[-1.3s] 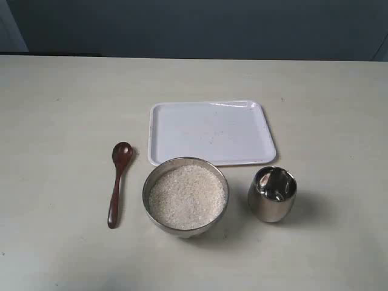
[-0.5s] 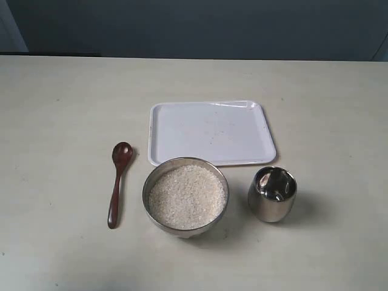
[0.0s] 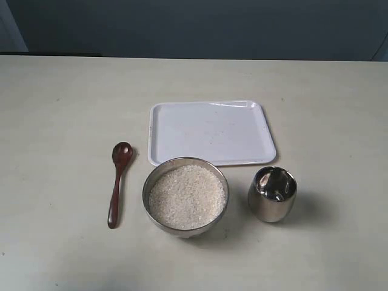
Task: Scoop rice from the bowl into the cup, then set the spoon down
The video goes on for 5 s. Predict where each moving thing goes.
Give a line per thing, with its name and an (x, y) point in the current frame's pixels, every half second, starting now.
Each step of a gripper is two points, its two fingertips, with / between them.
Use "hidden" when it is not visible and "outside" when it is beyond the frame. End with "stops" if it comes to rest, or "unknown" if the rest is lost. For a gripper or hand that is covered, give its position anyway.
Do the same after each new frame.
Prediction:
robot's right gripper: outside outside outside outside outside (237, 23)/(237, 23) (48, 171)/(67, 164) (68, 196)/(93, 185) (87, 216)/(110, 205) (94, 213)/(116, 202) (99, 207)/(120, 196)

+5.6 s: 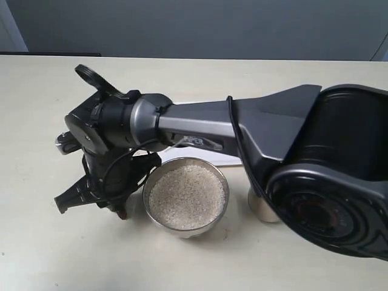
dark red wooden spoon: (121, 176) (114, 126) (107, 76) (145, 46) (247, 30) (268, 58) (265, 96) (262, 135) (250, 160) (239, 181) (228, 186)
robot's right gripper: (105, 210)/(119, 203) (108, 189)/(117, 181) (139, 104)/(146, 92) (169, 87)/(176, 75) (269, 56)/(282, 46) (261, 124)/(274, 117) (277, 219)/(285, 206) (311, 142)/(310, 127) (285, 146)/(280, 133) (263, 151)/(258, 139) (248, 157)/(243, 145)

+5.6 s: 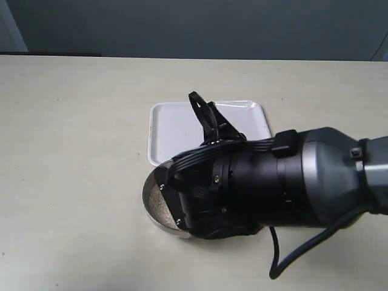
dark red wooden spoon: (215, 192) (208, 196) (202, 198) (199, 201) (204, 204) (213, 195) (262, 197) (310, 199) (318, 186) (329, 185) (328, 182)
robot's right gripper: (241, 162)/(236, 151) (237, 172)/(232, 161) (233, 188)/(229, 176) (239, 194)/(237, 181) (246, 219)/(246, 205) (256, 217)/(257, 202) (303, 197)/(306, 183) (358, 235)/(362, 220) (368, 221)/(373, 207) (375, 214)/(379, 200) (376, 204)/(380, 190)

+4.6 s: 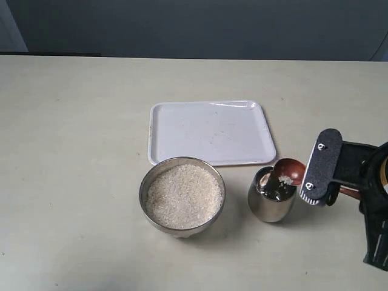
dark red wooden spoon: (331, 185) (327, 181) (323, 178) (326, 176) (330, 174) (329, 174) (291, 155) (255, 118) (223, 100) (216, 103) (216, 107)
robot's right gripper: (376, 213)/(379, 199) (376, 206)/(379, 192) (367, 201)/(370, 187) (378, 199)/(380, 184) (381, 198)/(383, 183) (381, 196)/(383, 181) (336, 179)/(339, 165) (286, 132)/(291, 121) (246, 114)/(250, 105) (241, 126)/(245, 118) (240, 127)/(245, 118)

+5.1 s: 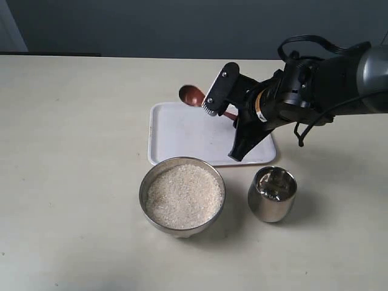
dark red wooden spoon: (216, 107) (226, 123) (222, 124) stops
robot's right gripper: (240, 129)/(246, 118) (247, 110)/(256, 97) (365, 33)/(387, 21) outside outside outside outside stops

